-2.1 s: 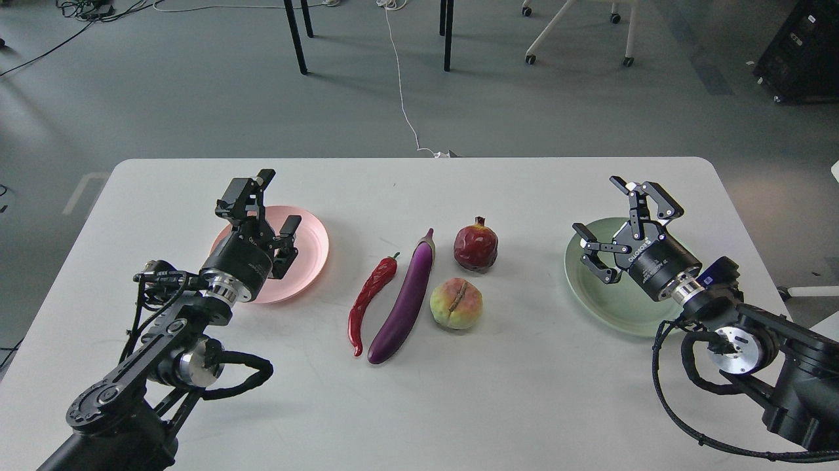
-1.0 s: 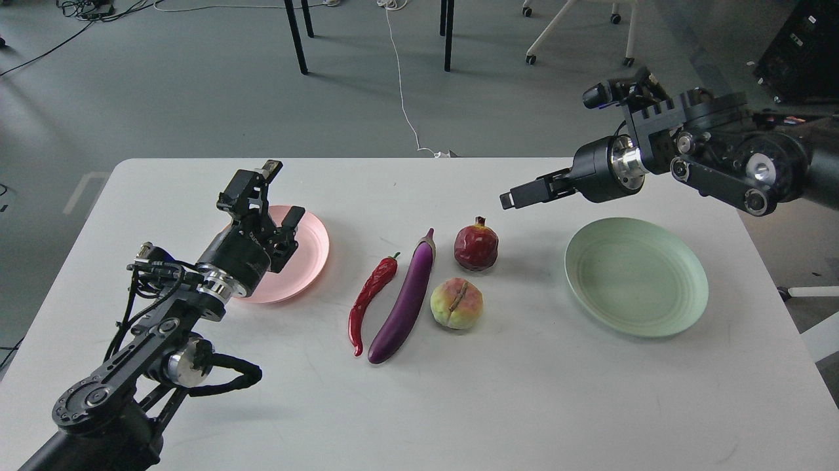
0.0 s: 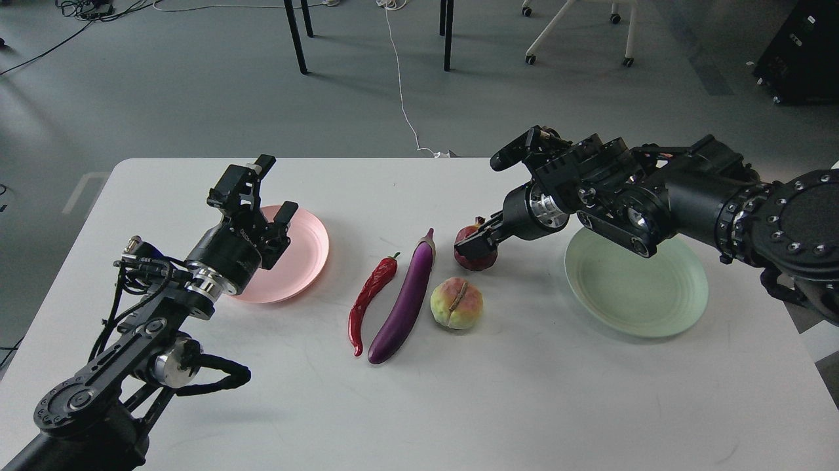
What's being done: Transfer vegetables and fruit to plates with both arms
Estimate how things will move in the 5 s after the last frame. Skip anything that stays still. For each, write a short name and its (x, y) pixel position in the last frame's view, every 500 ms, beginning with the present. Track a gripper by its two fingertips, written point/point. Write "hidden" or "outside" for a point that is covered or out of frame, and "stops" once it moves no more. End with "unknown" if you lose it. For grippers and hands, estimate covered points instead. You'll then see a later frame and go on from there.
dark red pomegranate: (476, 246) (476, 246) (491, 230) (555, 210) (651, 239) (657, 243) (658, 243) (645, 237) hidden hidden hidden
yellow-pink peach: (456, 304) (456, 304) (456, 304) (456, 304) (456, 304) (456, 304) (456, 304) (456, 304) (459, 303) (465, 300) (501, 290)
robot's right gripper: (460, 252)/(494, 226) (462, 254)/(491, 231) (473, 252)/(490, 238) (561, 204)/(580, 189) (647, 247)/(672, 231) (642, 252)/(680, 228) (549, 237)/(581, 209) (461, 298)/(486, 262) (433, 314)/(457, 277) (451, 313)/(463, 293) (482, 274)/(495, 256)

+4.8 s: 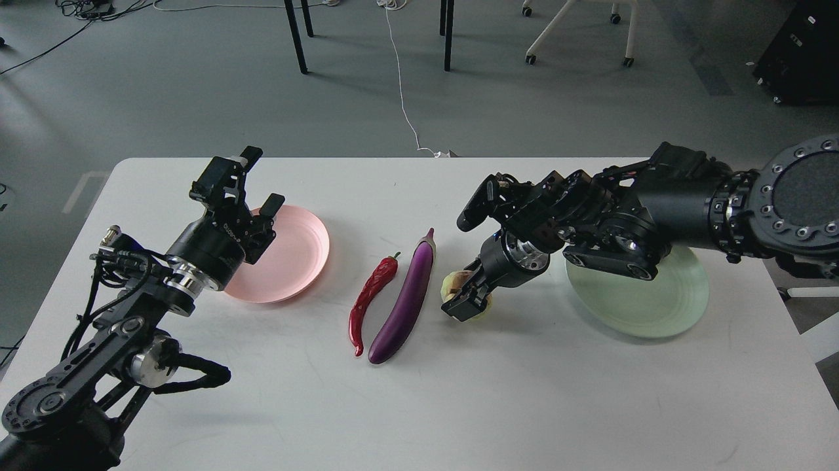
yellow-pink peach: (467, 296) (576, 279) (643, 276) (674, 297) (654, 285) (650, 280) stops
purple eggplant: (408, 298) (408, 298) (408, 298) (408, 298) (408, 298) (408, 298) (408, 298) (408, 298) (408, 298) (405, 294) (415, 268)
robot's left gripper: (261, 153)/(285, 197) (264, 152)/(288, 196) (266, 151)/(290, 195) (262, 149)/(285, 193) (322, 172)/(327, 209) (439, 272)/(404, 247) (441, 296)/(406, 264) (444, 307)/(406, 281) (430, 321)/(392, 297) (409, 313)/(395, 305) (444, 311)/(431, 305)
robot's right gripper: (453, 302)/(465, 283) (594, 258)/(608, 239) (618, 287)/(647, 254) (575, 181)/(607, 188) (648, 113)/(618, 165) (681, 127)/(637, 173) (692, 120)/(647, 166) stops

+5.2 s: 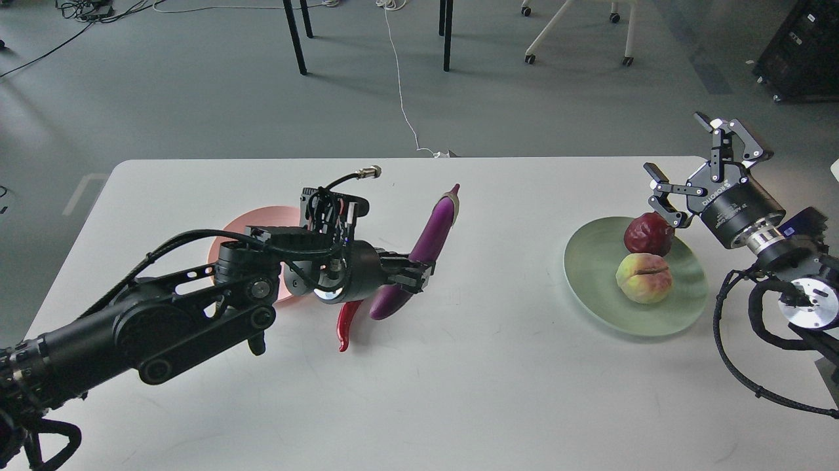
purple eggplant: (421, 255) (282, 244) (266, 259) (255, 262) stops
red chili pepper: (363, 297) (363, 297) (363, 297) (363, 297) (363, 297) (361, 284) (359, 267) (357, 249) (291, 238) (293, 245) (294, 251)
robot's left gripper: (432, 275)/(418, 271) (276, 266)/(250, 264) (273, 259)/(229, 256) (374, 271)/(335, 252) (403, 300)/(366, 277) (397, 305)/(364, 287) (381, 297)/(377, 295) (365, 244)/(361, 243) (304, 232)/(268, 224) (357, 163)/(327, 185) (299, 137)/(314, 184)
robot's right gripper: (696, 115)/(649, 162) (697, 116)/(651, 162) (696, 119)/(650, 165) (694, 123)/(649, 169) (695, 127)/(649, 173) (695, 127)/(650, 173) (699, 127)/(654, 173) (699, 127)/(653, 173) (697, 128)/(652, 174) (696, 125)/(650, 172) (671, 125)/(627, 172)

